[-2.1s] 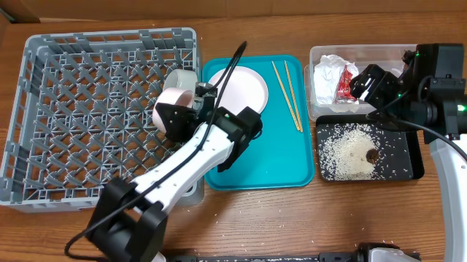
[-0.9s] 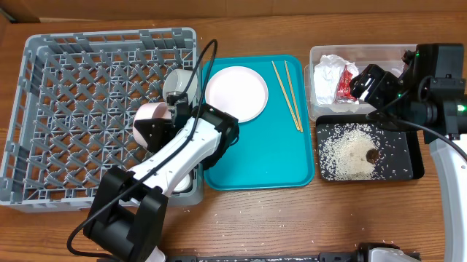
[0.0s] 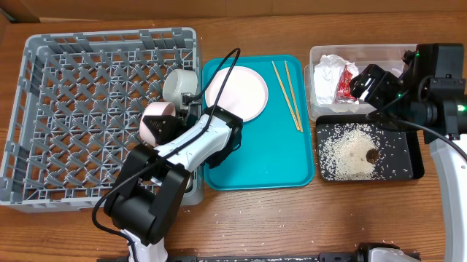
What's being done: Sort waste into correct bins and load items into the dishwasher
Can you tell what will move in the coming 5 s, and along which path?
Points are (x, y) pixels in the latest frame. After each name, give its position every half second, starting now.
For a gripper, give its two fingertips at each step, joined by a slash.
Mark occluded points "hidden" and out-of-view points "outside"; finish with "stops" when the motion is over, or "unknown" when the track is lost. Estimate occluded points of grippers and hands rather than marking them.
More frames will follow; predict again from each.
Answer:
pink bowl: (158, 124) (169, 129) (171, 138) stops
pink plate: (236, 94) (236, 94) (236, 94) (236, 94) (236, 94) (238, 97) (249, 108) (252, 110) (252, 110) (252, 109) (252, 103)
robot's left gripper: (144, 120)/(144, 120) (151, 122)/(161, 128) (149, 131)/(174, 133) (227, 94)/(259, 99) (256, 108)/(274, 105) (258, 113)/(269, 110) (279, 123)/(291, 122) (237, 88)/(260, 92) (217, 86)/(236, 93) (227, 100)/(228, 101) (226, 89)/(226, 89)

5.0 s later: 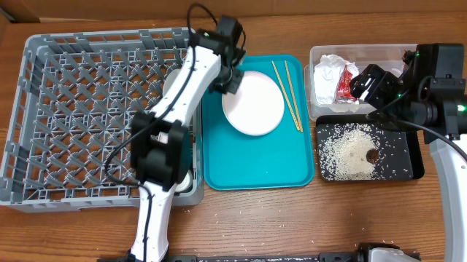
pink plate: (252, 103) (220, 48) (112, 28) (121, 38) (131, 48) (134, 53) (136, 59) stops
robot's left gripper: (226, 89)/(226, 89) (176, 37)/(177, 37) (94, 41)/(94, 41) (105, 53)/(105, 53) (115, 51)/(115, 51) (125, 54)/(137, 56) (134, 40)/(159, 46) (246, 39)/(279, 50) (276, 90)/(301, 89) (270, 98)/(285, 95) (275, 91)/(286, 89)

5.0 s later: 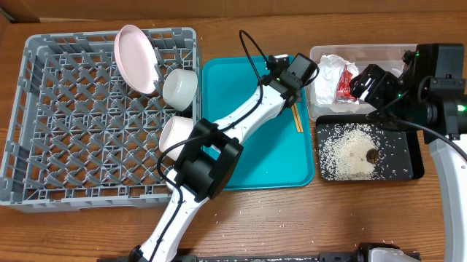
wooden chopstick: (289, 97) (289, 97) (289, 97) (280, 99) (277, 100) (277, 100) (276, 101) (262, 86) (194, 99) (151, 121) (152, 127)
robot's left gripper: (275, 91)/(286, 89) (274, 84)/(287, 83) (275, 85)/(290, 85) (276, 93)/(276, 93) (262, 69)/(276, 71) (268, 101)/(280, 102) (276, 110)/(276, 110) (262, 98)/(262, 98) (216, 89)/(216, 89) (142, 131)/(142, 131) (137, 126)/(154, 126)

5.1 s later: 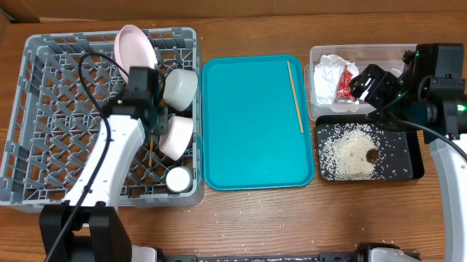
wooden chopstick: (295, 97) (295, 97) (295, 97) (295, 97) (295, 97) (295, 97) (284, 107) (262, 116) stops
robot's left gripper: (139, 122)/(157, 123) (243, 64)/(264, 67) (283, 93)/(301, 93) (282, 98)/(299, 99) (279, 97)/(293, 97) (281, 95)/(299, 97) (285, 104)/(286, 104) (262, 116)/(262, 116) (254, 91)/(262, 92) (259, 110)/(270, 111) (259, 114)/(266, 115)

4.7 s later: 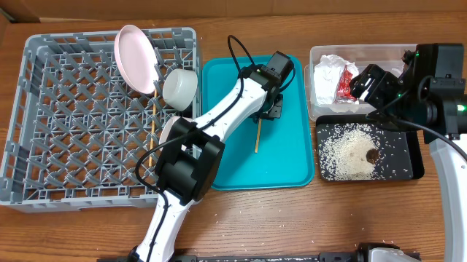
wooden chopstick: (260, 116) (262, 116) (241, 108) (155, 136) (152, 135) (148, 135) stops
robot's left gripper: (259, 112)/(267, 113) (263, 114)/(263, 114) (241, 105)/(241, 105) (153, 125)/(153, 125) (144, 126)/(144, 126) (137, 125)/(154, 124) (132, 109)/(153, 109) (128, 121)/(172, 120) (140, 120)/(180, 118) (148, 124)/(186, 121) (153, 128)/(189, 125)

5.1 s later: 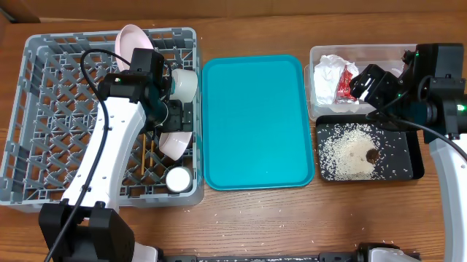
robot's left gripper: (153, 128)/(189, 125) (153, 128)/(189, 125) (153, 128)/(189, 125) (153, 128)/(189, 125) (153, 128)/(189, 125) (153, 128)/(190, 125) (153, 128)/(189, 125) (153, 128)/(189, 125) (153, 128)/(189, 125) (138, 92)/(178, 91) (126, 138)/(166, 136)
robot's right gripper: (351, 84)/(383, 106) (351, 84)/(383, 106) (314, 102)/(351, 113) (347, 115)/(392, 113) (333, 135)/(374, 125) (330, 149)/(370, 138) (325, 155)/(362, 144) stops

